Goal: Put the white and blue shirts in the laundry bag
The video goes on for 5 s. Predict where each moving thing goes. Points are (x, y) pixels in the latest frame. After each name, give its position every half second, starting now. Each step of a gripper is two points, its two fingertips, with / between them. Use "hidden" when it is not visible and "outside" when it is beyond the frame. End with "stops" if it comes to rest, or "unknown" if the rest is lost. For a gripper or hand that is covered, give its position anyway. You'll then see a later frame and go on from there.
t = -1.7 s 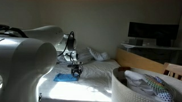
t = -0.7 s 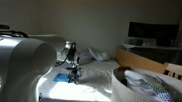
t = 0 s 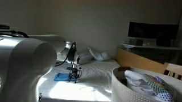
gripper: (75, 83)/(70, 81) (75, 82)/(70, 80) (75, 80)/(71, 77) (83, 66)/(79, 63) (83, 61)/(79, 58) (83, 61)/(78, 59) (82, 62)/(78, 60) (69, 70)/(65, 68) (68, 71)/(64, 69) (68, 72)/(63, 70) (68, 74)/(64, 72)

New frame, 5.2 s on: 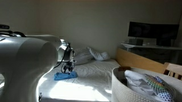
gripper: (69, 75)/(65, 73) (71, 75)/(67, 74) (70, 75)/(65, 74) (67, 76)/(63, 75) (68, 78)/(64, 78) (69, 78)/(65, 78) (67, 79)/(63, 78) (67, 79)/(63, 78) (66, 79)/(62, 77) (64, 81)/(61, 78) (63, 81)/(61, 78)

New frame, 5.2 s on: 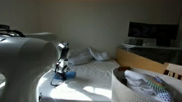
blue shirt: (65, 75) (62, 74) (59, 72) (56, 69) (56, 67) (58, 65) (61, 61) (65, 59) (68, 56) (68, 56) (73, 52)
gripper: (63, 80)/(61, 78) (60, 76)/(59, 75) (55, 71)/(54, 70) (52, 64)/(52, 64) (52, 65)/(52, 65) (55, 63)/(55, 63) (58, 60)/(57, 60) (63, 58)/(63, 58) (67, 55)/(67, 55) (65, 55)/(65, 55) (73, 51)/(72, 51)

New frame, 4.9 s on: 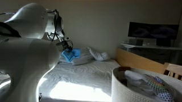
blue shirt: (71, 55) (79, 45) (88, 36) (96, 31) (102, 34) (109, 36) (121, 39) (135, 42) (148, 45) (155, 47) (157, 54)
gripper: (70, 53)/(70, 53) (78, 44)/(77, 45) (85, 35)/(85, 36) (91, 30)/(91, 31) (91, 32)/(91, 33) (103, 37)/(103, 37) (115, 40)/(115, 41) (128, 44)/(128, 44) (140, 44)/(140, 45) (146, 46)/(146, 47) (147, 46)/(147, 47)

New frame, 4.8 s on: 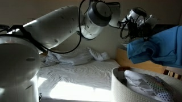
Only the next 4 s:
blue shirt: (159, 48) (153, 62) (147, 75) (142, 86) stops
gripper: (147, 47)/(147, 47) (146, 43)/(146, 48) (138, 40)/(138, 47) (130, 43)/(129, 47) (122, 44)/(119, 46) (108, 49)/(105, 48) (93, 52)/(89, 51) (82, 55)/(77, 54) (81, 57)/(76, 56)

